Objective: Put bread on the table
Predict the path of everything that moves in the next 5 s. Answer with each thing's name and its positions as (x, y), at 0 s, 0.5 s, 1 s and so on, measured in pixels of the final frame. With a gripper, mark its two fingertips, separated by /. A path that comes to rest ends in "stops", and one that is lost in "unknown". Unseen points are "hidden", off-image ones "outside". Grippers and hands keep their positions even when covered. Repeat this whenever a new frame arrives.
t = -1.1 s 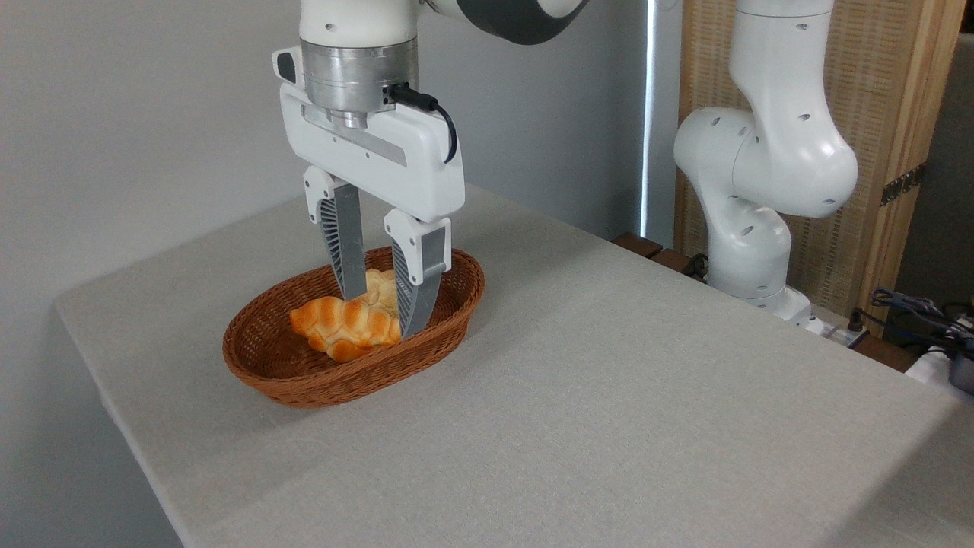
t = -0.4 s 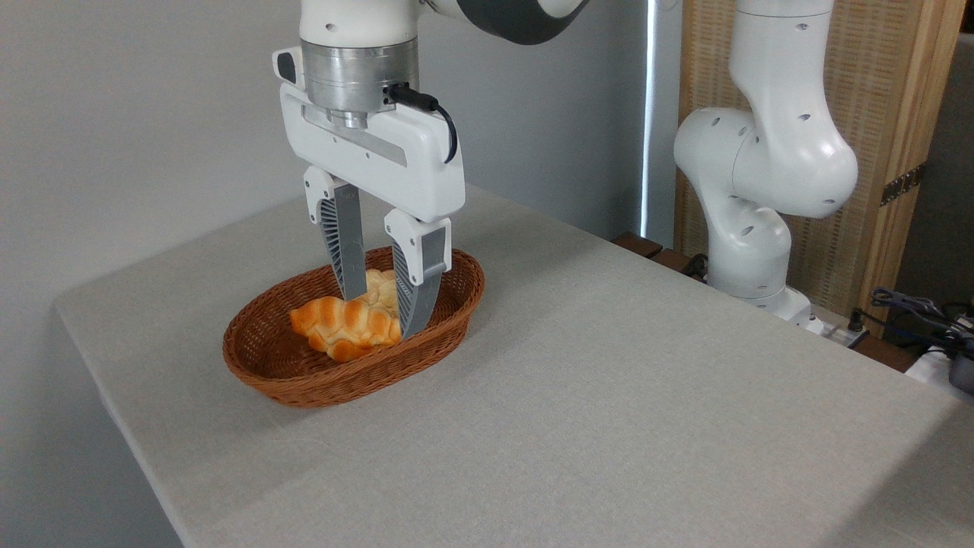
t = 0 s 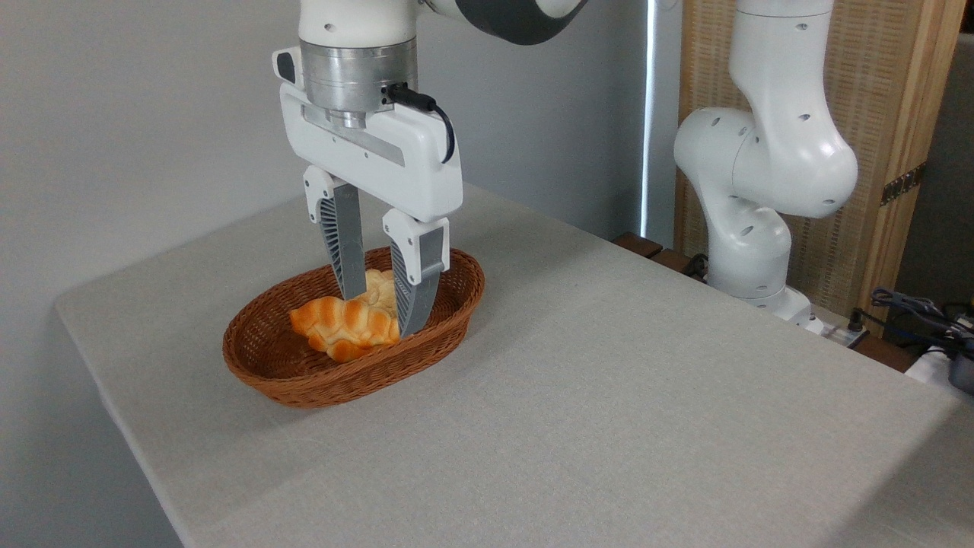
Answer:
long braided bread: (348, 327) (348, 327) (348, 327) (348, 328) (348, 329) (344, 330) (339, 331) (344, 333) (365, 337) (385, 341) (409, 367)
robot gripper: (352, 298)/(408, 335) (365, 297)/(371, 332) (376, 298)/(370, 342) (377, 307)/(367, 349) (377, 315)/(364, 355) (375, 316)/(364, 348) (372, 316)/(364, 341) (378, 316)/(374, 336) (400, 315)/(401, 334) (422, 314)/(428, 332) (413, 300)/(437, 335)

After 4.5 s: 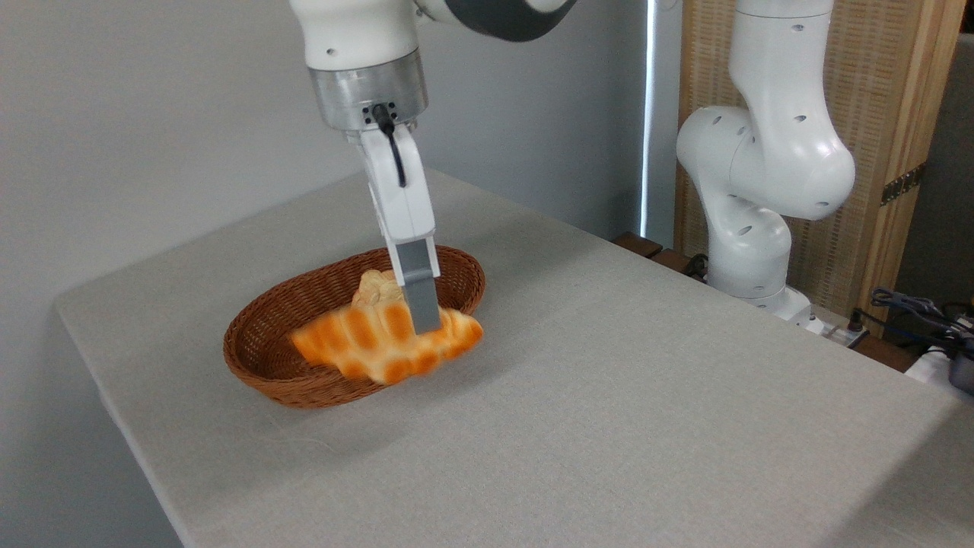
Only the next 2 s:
long braided bread: (385, 341) (409, 367) (433, 392) stops
robot gripper: (422, 314)/(428, 332) (413, 300)/(437, 335) (404, 287)/(447, 337) (393, 287)/(443, 335) (381, 290)/(435, 331)

